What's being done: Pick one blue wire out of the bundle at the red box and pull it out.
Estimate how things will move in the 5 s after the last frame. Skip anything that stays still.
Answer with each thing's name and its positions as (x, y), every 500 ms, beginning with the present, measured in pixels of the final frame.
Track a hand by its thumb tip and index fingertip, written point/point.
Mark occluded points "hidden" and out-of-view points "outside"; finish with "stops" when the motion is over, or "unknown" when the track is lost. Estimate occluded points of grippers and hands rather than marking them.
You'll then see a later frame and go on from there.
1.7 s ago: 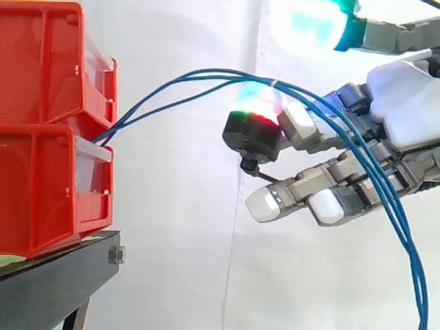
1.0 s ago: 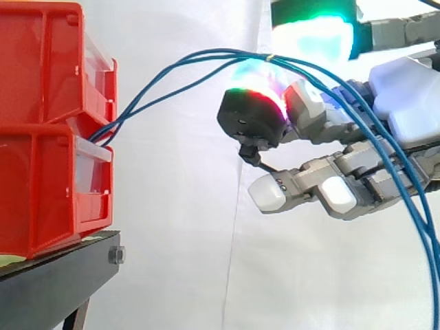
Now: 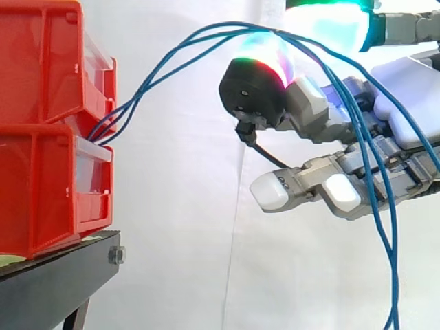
blue wire with yellow mark: (290, 37) (294, 49) (306, 69) (299, 66) (262, 23) (258, 23) (281, 51) (306, 77) (318, 96) (318, 94) (275, 65)
plain blue wire: (286, 39) (294, 51) (301, 64) (295, 62) (259, 20) (255, 19) (276, 47) (303, 78) (308, 89) (309, 89) (271, 52)
plain blue wire: (257, 27) (278, 41) (297, 56) (287, 56) (252, 18) (249, 19) (266, 44) (280, 63) (309, 77) (307, 76) (264, 50)
five-fingered robot hand: (306, 41)/(263, 41) (301, 35)/(261, 49) (304, 60)/(258, 59) (295, 37)/(262, 62) (309, 25)/(264, 26) (301, 21)/(267, 26) (300, 45)/(268, 51) (303, 59)/(261, 70) (305, 74)/(255, 72) (289, 55)/(256, 74) (289, 54)/(270, 70)

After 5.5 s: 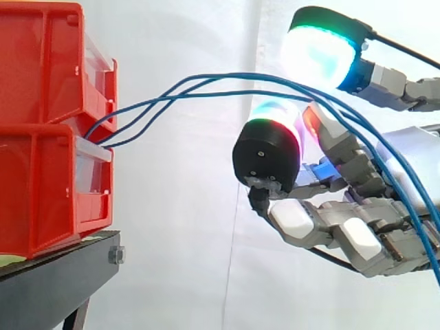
blue wire with yellow mark: (291, 96) (271, 93) (270, 97) (277, 94) (280, 91) (280, 88) (280, 87) (277, 84) (273, 80) (275, 77) (270, 77)
plain blue wire: (304, 91) (211, 157) (213, 174) (212, 170) (205, 168) (199, 168) (193, 167) (187, 168) (180, 171) (177, 171) (176, 171)
plain blue wire: (283, 81) (273, 71) (275, 74) (270, 72) (272, 73) (276, 74) (277, 76) (276, 74) (274, 71) (271, 67) (271, 68)
five-fingered robot hand: (299, 76)/(276, 102) (298, 76)/(275, 101) (298, 77)/(286, 99) (305, 73)/(293, 94) (308, 79)/(291, 92) (309, 84)/(289, 90) (308, 84)/(289, 90) (307, 83)/(288, 87) (306, 81)/(287, 83) (302, 74)/(289, 78) (312, 74)/(293, 78)

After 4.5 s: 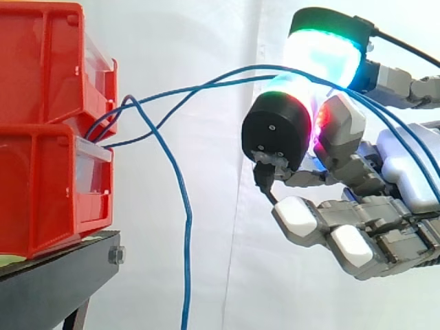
blue wire with yellow mark: (275, 77) (270, 77) (291, 83) (310, 82) (317, 89) (319, 86) (328, 83) (332, 102) (328, 133) (324, 152) (323, 156)
plain blue wire: (177, 171) (176, 171) (172, 172) (168, 173) (164, 173) (131, 186) (131, 212) (145, 223) (144, 222) (146, 221) (148, 222)
plain blue wire: (271, 67) (271, 68) (270, 68) (269, 67) (269, 68) (280, 66) (286, 67) (290, 93) (299, 134) (253, 166) (217, 185)
five-fingered robot hand: (302, 74)/(289, 78) (312, 74)/(293, 78) (318, 75)/(295, 78) (317, 78)/(294, 78) (317, 80)/(293, 79) (320, 78)/(295, 78) (335, 84)/(312, 83) (348, 109)/(327, 108) (356, 141)/(334, 143) (364, 160)/(342, 163) (367, 164)/(345, 167)

